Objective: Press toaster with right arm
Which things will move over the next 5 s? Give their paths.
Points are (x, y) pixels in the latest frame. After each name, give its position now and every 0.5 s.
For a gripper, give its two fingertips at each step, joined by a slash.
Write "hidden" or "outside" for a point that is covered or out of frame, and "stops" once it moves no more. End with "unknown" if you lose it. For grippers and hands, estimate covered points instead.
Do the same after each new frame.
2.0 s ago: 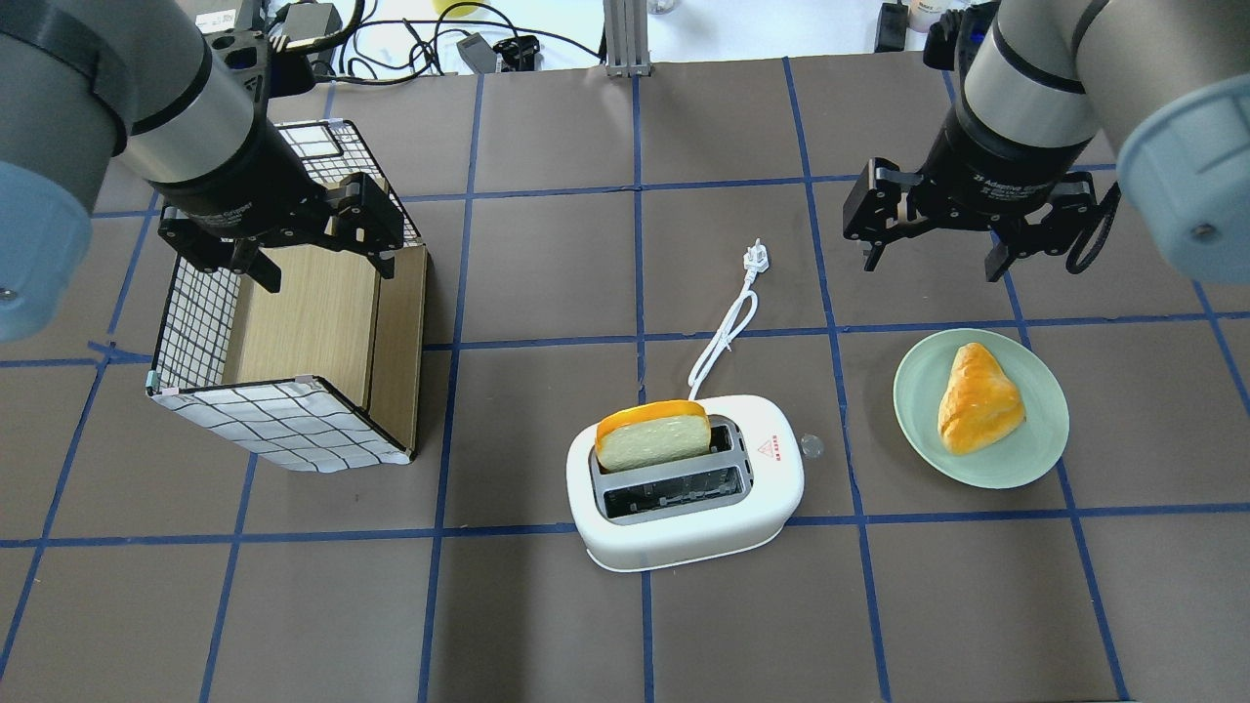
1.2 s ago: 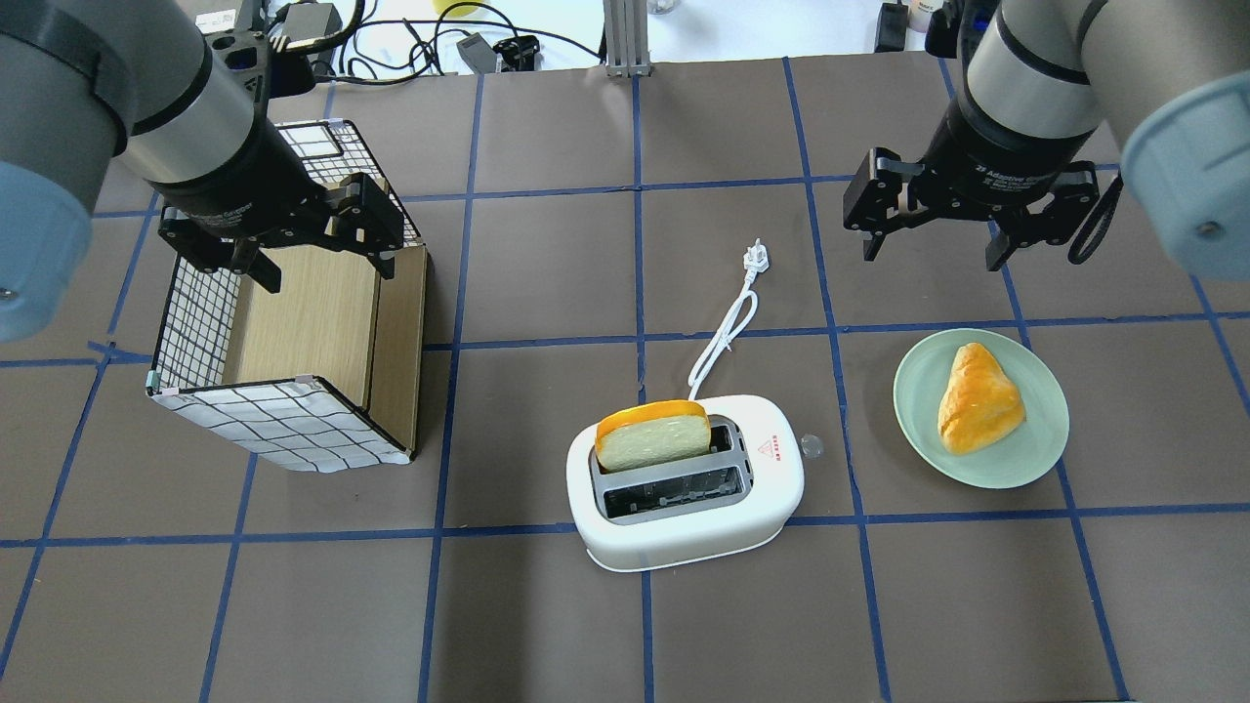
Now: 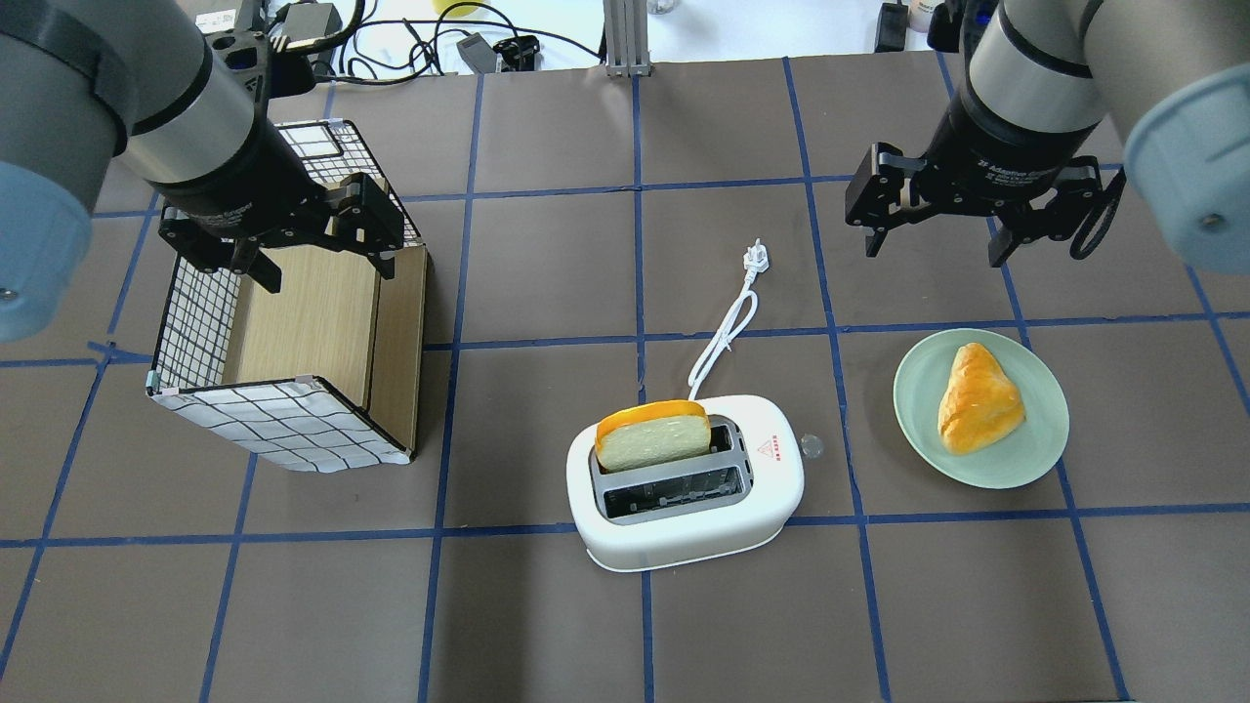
robot's right gripper: (877, 247)/(989, 258) (878, 257)/(991, 267) (884, 267)/(998, 277) (921, 260)/(1027, 272) (979, 277)/(988, 278) (972, 302)/(973, 302) (917, 331)/(917, 331) (860, 374)/(860, 374) (825, 415)/(825, 415) (816, 433)/(816, 433) (814, 442)/(814, 442)

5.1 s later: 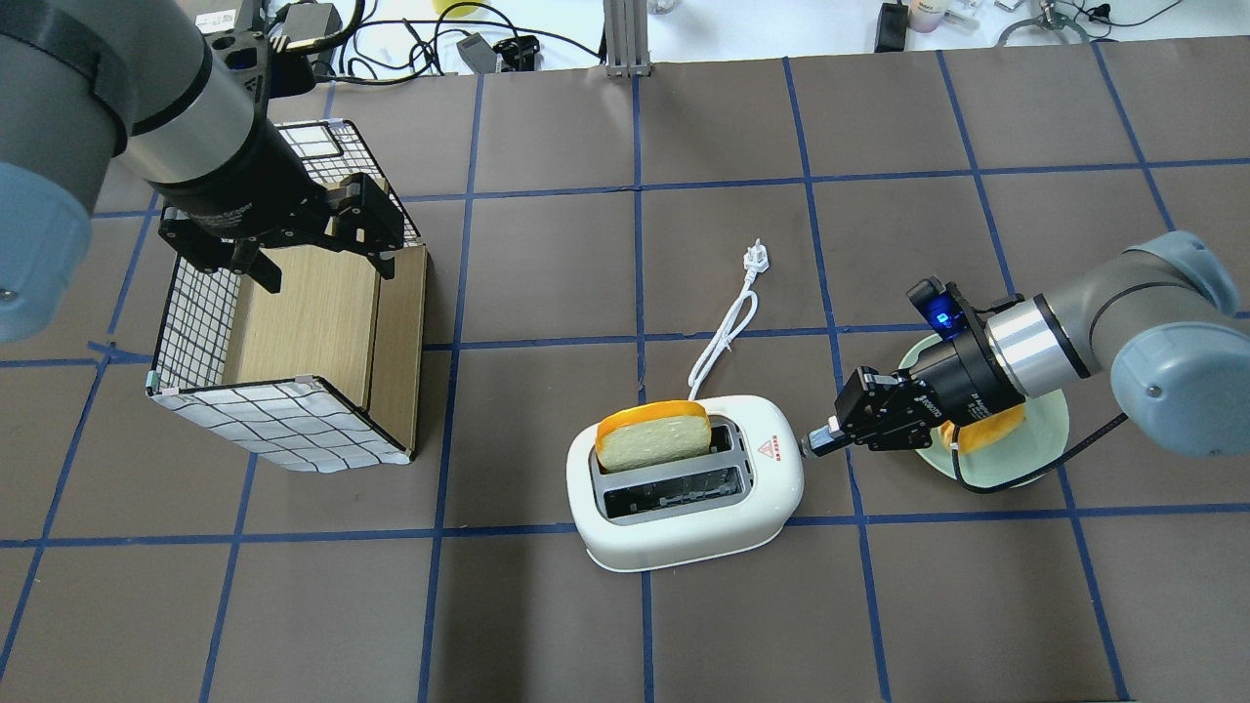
robot's right gripper: (814, 443)/(814, 443) (814, 447)/(814, 447) (814, 445)/(814, 445) (812, 448)/(812, 449) (816, 444)/(816, 444) (860, 407)/(860, 407) (921, 355)/(925, 357) (995, 289)/(1073, 315) (1002, 238)/(1110, 264) (928, 237)/(1040, 257) (881, 247)/(993, 267)

